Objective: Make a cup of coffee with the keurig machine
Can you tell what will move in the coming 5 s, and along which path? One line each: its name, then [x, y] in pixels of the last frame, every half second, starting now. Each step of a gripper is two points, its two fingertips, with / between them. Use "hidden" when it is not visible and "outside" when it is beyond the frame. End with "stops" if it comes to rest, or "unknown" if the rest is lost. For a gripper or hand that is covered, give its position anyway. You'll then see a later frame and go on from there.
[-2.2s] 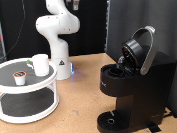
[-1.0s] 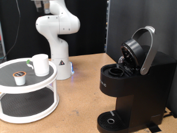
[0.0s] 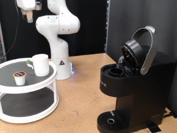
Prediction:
gripper: [30, 22]/[26, 20] [28, 24]/[24, 21] [22, 28]/[21, 24] [23, 29]/[23, 25] [22, 32]/[24, 29] [16, 34]/[17, 30] [15, 39]/[16, 34] [18, 43]/[16, 38] [21, 54]/[19, 48] [20, 63]/[17, 56] [20, 70]/[18, 63]

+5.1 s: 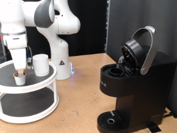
white coffee pod with orange rim: [20, 78] [20, 78] [20, 78] [19, 70] [22, 63] [32, 58] [43, 56] [55, 53] [69, 50] [81, 49] [92, 48]
gripper: [21, 72]/[18, 65] [22, 77]/[19, 70] [22, 79]/[20, 73] [21, 78]/[20, 74] [21, 70]/[20, 66] [21, 62]/[20, 58] [35, 56]/[35, 53] [42, 55]/[42, 52] [63, 50]/[62, 48] [70, 48]/[69, 46] [85, 46]/[82, 44]

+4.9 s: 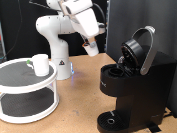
white coffee pod with orange rim: [91, 48] [96, 47] [101, 46] [107, 46] [112, 49] [115, 54] [115, 59] [115, 63] [115, 66] [115, 69] [116, 71]
gripper: [83, 46]/[80, 44] [96, 46]/[92, 43] [103, 42]/[98, 40] [104, 44]/[100, 42] [111, 44]/[106, 41] [116, 49]/[111, 46] [119, 55]/[113, 51] [118, 59]/[112, 55] [118, 63]/[113, 59] [119, 67]/[113, 63] [119, 70]/[113, 65]

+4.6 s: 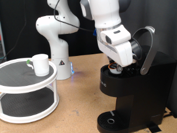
gripper: [119, 68]/[113, 63] [119, 70]/[113, 66] [120, 73]/[112, 66] [122, 69]/[112, 61] [115, 54]/[106, 47] [111, 48]/[101, 42] [110, 35]/[101, 30] [110, 30]/[101, 25] [128, 24]/[117, 20] [141, 22]/[129, 19] [151, 20]/[138, 17]

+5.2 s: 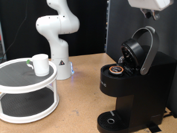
black Keurig lid with silver handle: [138, 52] [138, 52] [138, 52] [137, 52] [133, 54] [129, 56] [126, 59] [123, 63] [123, 65] [123, 65] [123, 66]
gripper: [154, 19]/[142, 16] [157, 21]/[151, 20] [156, 29]/[156, 29] [156, 30]/[156, 30] [149, 28]/[149, 28] [138, 29]/[138, 29] [124, 35]/[124, 35] [117, 41]/[117, 41] [109, 52]/[109, 52] [109, 58]/[109, 58] [112, 62]/[112, 62]

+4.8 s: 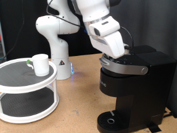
gripper: [110, 60]/[110, 60] [109, 62]/[109, 62] [102, 62]/[102, 62] [101, 56]/[100, 56] [100, 45]/[100, 45] [83, 44]/[83, 44] [78, 41]/[78, 41] [73, 38]/[73, 38] [70, 41]/[70, 41] [56, 35]/[56, 34] [52, 33]/[52, 33]

